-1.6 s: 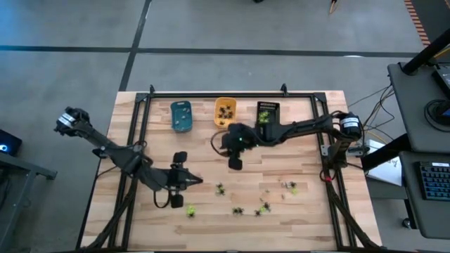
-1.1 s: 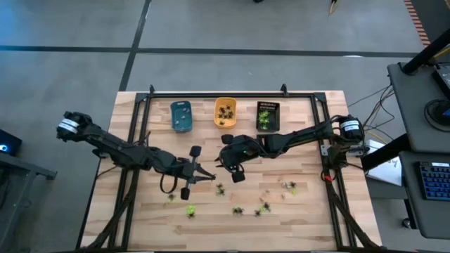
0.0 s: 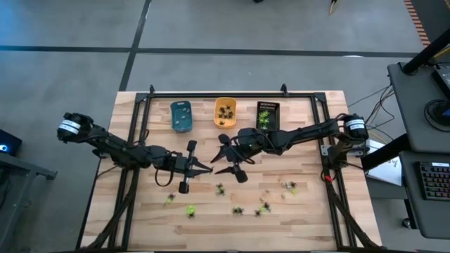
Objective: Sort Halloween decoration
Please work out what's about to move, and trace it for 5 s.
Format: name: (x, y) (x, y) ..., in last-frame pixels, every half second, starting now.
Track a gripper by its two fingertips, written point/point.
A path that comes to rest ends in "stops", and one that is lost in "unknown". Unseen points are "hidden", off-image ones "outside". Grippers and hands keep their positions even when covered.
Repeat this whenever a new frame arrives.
black toy spider: (213, 169) (213, 169) (212, 169) (212, 169) (212, 161) hidden hidden (225, 116) stops
robot's left gripper: (213, 171)/(213, 171) (213, 170)/(213, 170) (213, 170)/(213, 170) (213, 168)/(213, 168) (213, 161)/(212, 169) (207, 147)/(208, 156) (208, 150)/(210, 158) (208, 150)/(210, 158) (208, 150)/(210, 158) (219, 153)/(220, 161) (233, 150)/(233, 157)
robot's right gripper: (215, 173)/(211, 164) (215, 175)/(210, 165) (213, 172)/(211, 167) (211, 169)/(211, 169) (212, 163)/(212, 163) (225, 116)/(225, 116) (228, 110)/(229, 108) (229, 110)/(230, 108) (239, 130)/(239, 127) (251, 146)/(251, 143) (253, 148)/(254, 145)

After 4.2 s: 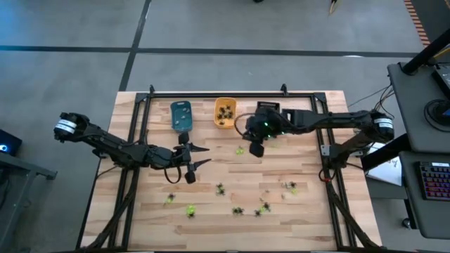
robot's left gripper: (209, 150)/(211, 159) (227, 154)/(227, 162) (237, 149)/(237, 157) (237, 150)/(237, 156) (235, 148)/(236, 154) (236, 149)/(236, 156) (236, 150)/(236, 155) stops
robot's right gripper: (243, 139)/(244, 136) (253, 147)/(253, 144) (252, 147)/(252, 145) (252, 147)/(252, 145) (250, 148)/(251, 146) (250, 149)/(251, 146) (250, 149)/(251, 146) (250, 149)/(251, 146) (250, 149)/(251, 146) (251, 146)/(253, 145) (250, 151)/(252, 149)

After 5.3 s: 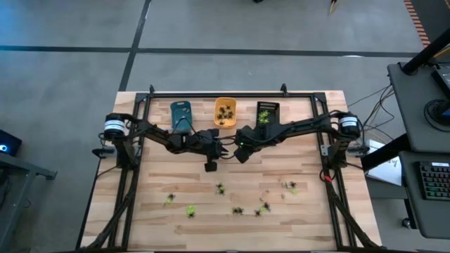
robot's left gripper: (228, 152)/(228, 154) (225, 151)/(225, 153) (225, 151)/(225, 153) (225, 151)/(225, 153) (225, 151)/(225, 153) (226, 151)/(226, 152) (229, 150)/(229, 151) (230, 149)/(230, 151) (230, 149)/(230, 150) (235, 155)/(235, 157) (244, 155)/(244, 157)
robot's right gripper: (246, 148)/(248, 146) (247, 149)/(251, 145) (248, 149)/(253, 146) (249, 148)/(251, 147) (250, 148)/(251, 147) (249, 145)/(250, 144) (250, 147)/(251, 145) (251, 145)/(252, 144) (245, 153)/(246, 152) (247, 156)/(248, 155) (257, 158)/(259, 156)

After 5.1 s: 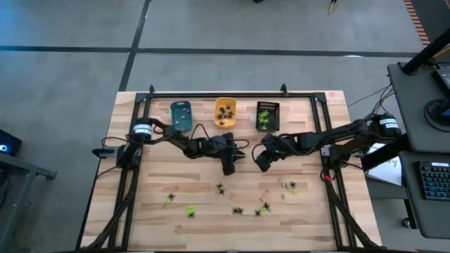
robot's right gripper: (257, 158)/(258, 156) (251, 157)/(254, 155) (247, 155)/(253, 151) (251, 168)/(253, 161) (254, 166)/(256, 158) (249, 163)/(251, 155) (243, 157)/(248, 152) (240, 155)/(245, 151) stops

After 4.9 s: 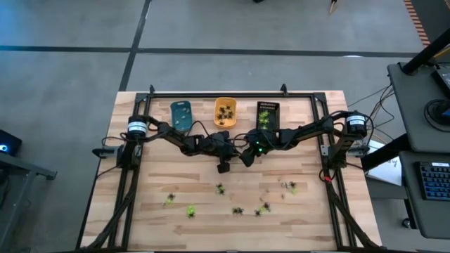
green toy spider: (238, 153) (238, 153) (238, 153) (238, 153) (239, 153) (243, 148) hidden (264, 118) (264, 118) (264, 118) hidden
robot's left gripper: (238, 154)/(238, 155) (237, 154)/(237, 155) (237, 154)/(237, 155) (237, 154)/(238, 155) (232, 156)/(232, 158) (225, 150)/(225, 152) (221, 147)/(221, 148) (221, 148)/(221, 150) (222, 147)/(222, 149) (222, 148)/(222, 149) (214, 142)/(214, 143)
robot's right gripper: (239, 158)/(244, 153) (240, 157)/(242, 154) (241, 154)/(243, 152) (241, 152)/(242, 151) (242, 153)/(242, 153) (243, 141)/(243, 141) (268, 117)/(268, 117) (269, 117)/(269, 117) (268, 118)/(268, 118) (262, 117)/(265, 115) (241, 132)/(243, 130)

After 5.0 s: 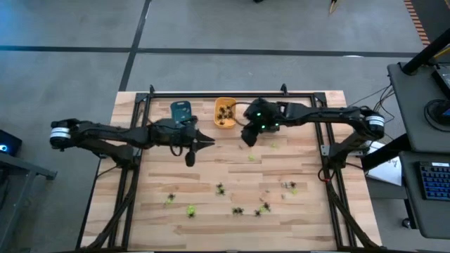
small translucent toy spider: (240, 148) hidden hidden hidden hidden hidden hidden hidden hidden (223, 163) (225, 165)
robot's left gripper: (214, 142)/(214, 143) (204, 139)/(204, 140) (205, 138)/(205, 139) (205, 137)/(205, 139) (205, 137)/(205, 139) (206, 137)/(206, 139) (206, 137)/(206, 138) (202, 137)/(202, 139) (203, 143)/(203, 145) (207, 143)/(207, 144) (208, 142)/(208, 144)
robot's right gripper: (241, 132)/(243, 130) (241, 143)/(242, 140) (240, 145)/(242, 140) (239, 147)/(241, 142) (239, 149)/(241, 145) (239, 148)/(239, 148) (236, 144)/(236, 144) (225, 146)/(225, 146) (219, 161)/(219, 161) (225, 167)/(224, 164) (228, 168)/(227, 161)

